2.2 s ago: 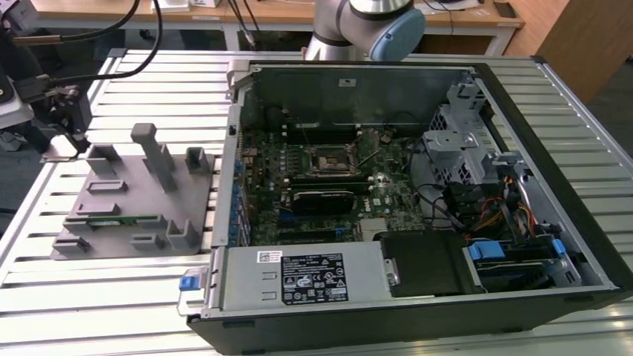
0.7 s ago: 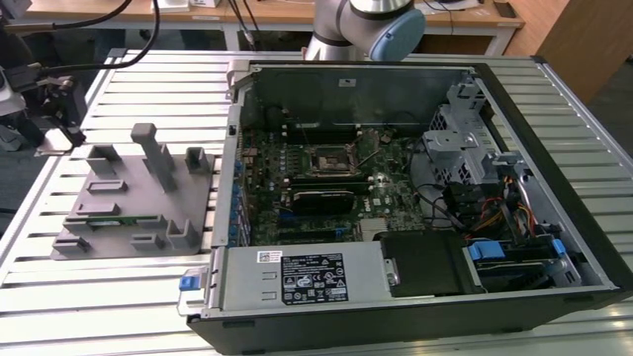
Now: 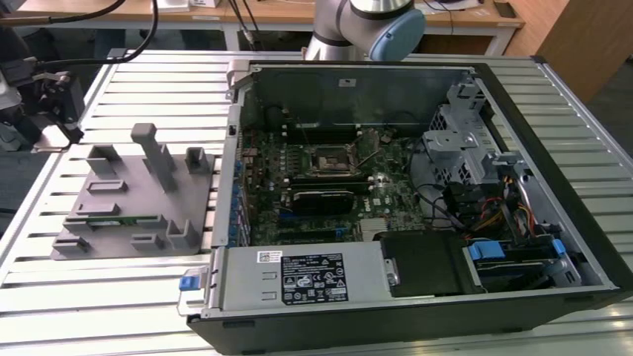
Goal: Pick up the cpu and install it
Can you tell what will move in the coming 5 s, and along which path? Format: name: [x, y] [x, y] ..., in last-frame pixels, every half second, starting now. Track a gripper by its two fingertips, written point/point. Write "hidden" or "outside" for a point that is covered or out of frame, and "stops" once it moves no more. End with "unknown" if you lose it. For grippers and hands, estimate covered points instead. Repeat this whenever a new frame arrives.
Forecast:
silver CPU chip: [51, 138] [49, 137] [47, 134] [45, 132] [44, 130] [42, 128] [40, 126] [39, 124] [37, 122] [35, 120] [32, 117]
gripper: [80, 144]/[47, 144] [78, 142]/[44, 142] [76, 139]/[42, 139] [75, 137]/[41, 138] [74, 135]/[39, 136] [72, 133]/[38, 134] [72, 132]/[37, 132] [70, 130]/[35, 130] [69, 128]/[33, 128] [67, 125]/[31, 126] [65, 123]/[29, 123]

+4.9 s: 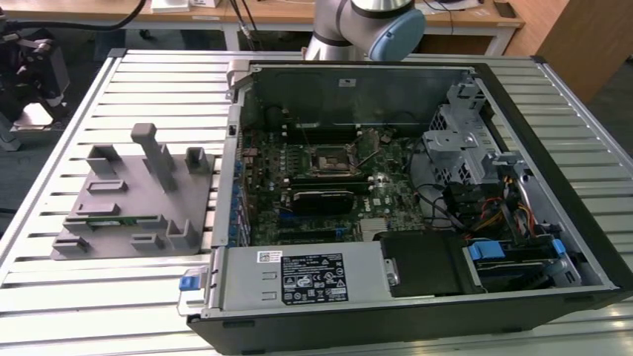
silver CPU chip: [33, 118] [31, 116] [30, 114] [29, 112] [27, 110] [26, 108] [24, 106] [22, 104] [22, 101] [26, 100] [32, 100]
gripper: [65, 123]/[29, 123] [64, 122]/[28, 122] [63, 119]/[26, 120] [61, 118]/[25, 118] [60, 117]/[24, 117] [59, 115]/[22, 115] [58, 113]/[21, 113] [56, 110]/[18, 110] [55, 108]/[17, 108] [59, 107]/[21, 107] [66, 107]/[29, 107]

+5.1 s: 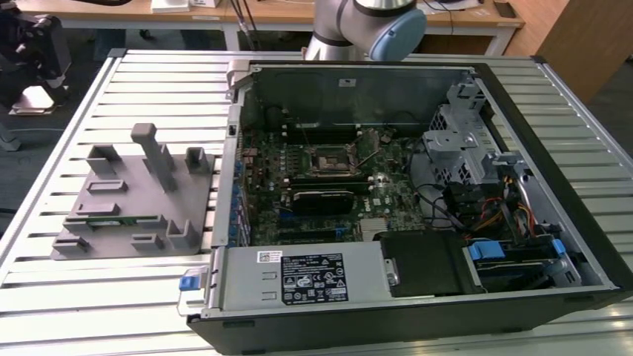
silver CPU chip: [33, 100] [41, 99] [42, 95] [40, 89] [46, 89] [53, 88] [60, 88] [66, 88] [75, 88] [85, 88] [96, 88]
gripper: [68, 107]/[31, 107] [77, 107]/[39, 107] [72, 99]/[34, 99] [74, 96]/[36, 96] [82, 96]/[44, 96] [89, 96]/[50, 96] [94, 96]/[55, 96] [99, 96]/[61, 96] [106, 96]/[68, 96] [116, 96]/[78, 96] [126, 96]/[88, 96]

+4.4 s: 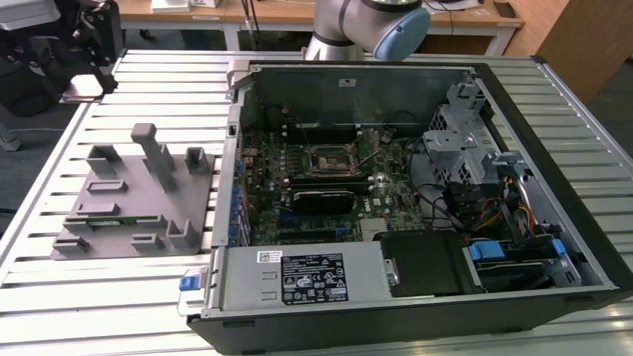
silver CPU chip: [83, 88] [94, 88] [104, 88] [111, 88] [117, 88] [122, 88] [126, 88] [132, 88] [143, 88] [158, 88] [173, 88]
gripper: [114, 96]/[76, 96] [124, 96]/[87, 96] [133, 96]/[96, 96] [140, 96]/[102, 96] [146, 96]/[108, 96] [150, 96]/[113, 96] [155, 96]/[118, 96] [161, 96]/[124, 96] [170, 96]/[133, 96] [181, 96]/[144, 96] [200, 96]/[163, 96]

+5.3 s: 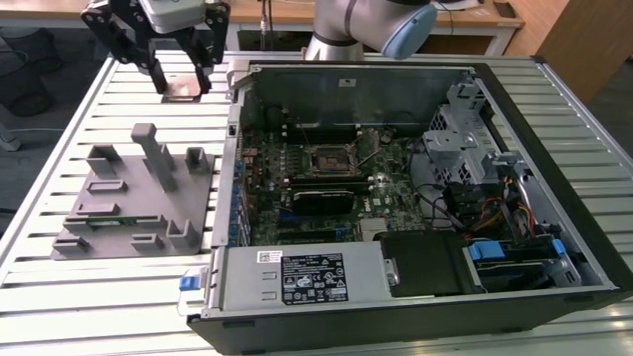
silver CPU chip: [182, 88] [194, 88] [205, 88] [216, 89] [224, 89] [234, 89] [246, 89] [259, 89] [272, 89] [285, 88] [296, 85]
gripper: [209, 96]/[172, 96] [220, 97]/[184, 97] [229, 97]/[193, 97] [238, 97]/[202, 97] [246, 97]/[210, 97] [255, 97]/[220, 97] [267, 97]/[232, 97] [281, 97]/[246, 97] [295, 97]/[260, 97] [304, 95]/[270, 95] [313, 93]/[280, 93]

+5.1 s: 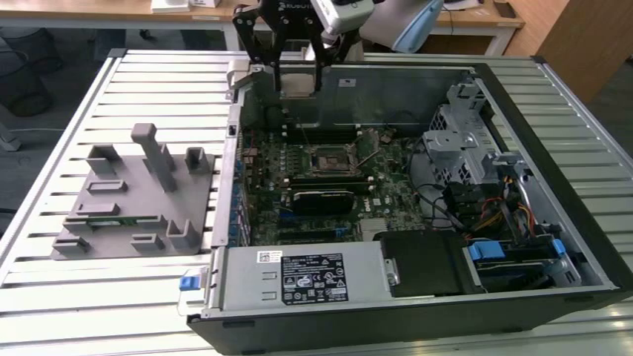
silver CPU chip: [298, 85] [306, 83] [314, 80] [323, 78] [326, 77] [328, 77] stops
gripper: [314, 93]/[282, 93] [322, 90]/[290, 90] [330, 88]/[299, 88] [338, 85]/[307, 85] [342, 84]/[312, 84] stops

